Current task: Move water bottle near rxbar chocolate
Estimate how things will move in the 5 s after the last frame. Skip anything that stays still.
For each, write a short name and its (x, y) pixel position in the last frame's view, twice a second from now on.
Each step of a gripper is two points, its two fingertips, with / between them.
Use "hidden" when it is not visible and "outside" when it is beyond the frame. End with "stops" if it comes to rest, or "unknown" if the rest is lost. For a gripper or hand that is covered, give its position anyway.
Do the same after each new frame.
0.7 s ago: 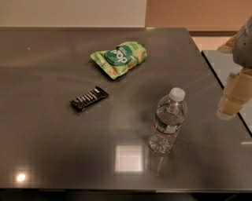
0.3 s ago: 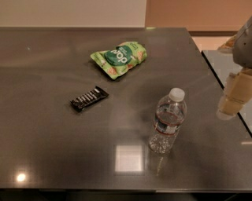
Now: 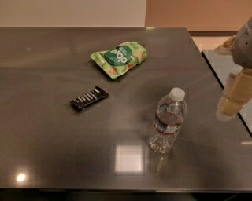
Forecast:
clear plastic water bottle: (168, 121) (168, 121) (168, 121) (168, 121) (168, 121) (168, 121) (165, 115) (161, 105) (152, 90) (142, 79) (131, 78)
robot gripper: (215, 51)/(222, 118) (202, 57)/(216, 124) (188, 65)/(206, 134) (175, 73)/(196, 143) (166, 79)/(190, 148) (161, 92)/(175, 134) (158, 93)/(167, 119) (154, 84)/(160, 107) (147, 69)/(149, 91) (137, 59)/(138, 79) (126, 59)/(126, 78)

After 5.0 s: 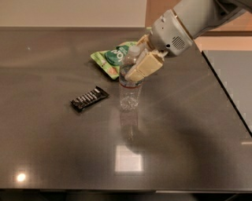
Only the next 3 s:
clear plastic water bottle: (131, 78) (123, 78) (118, 78) (115, 79) stops
robot gripper: (126, 59)/(126, 78) (118, 59)/(119, 78) (113, 60)/(114, 78) (110, 61)/(110, 79) stops

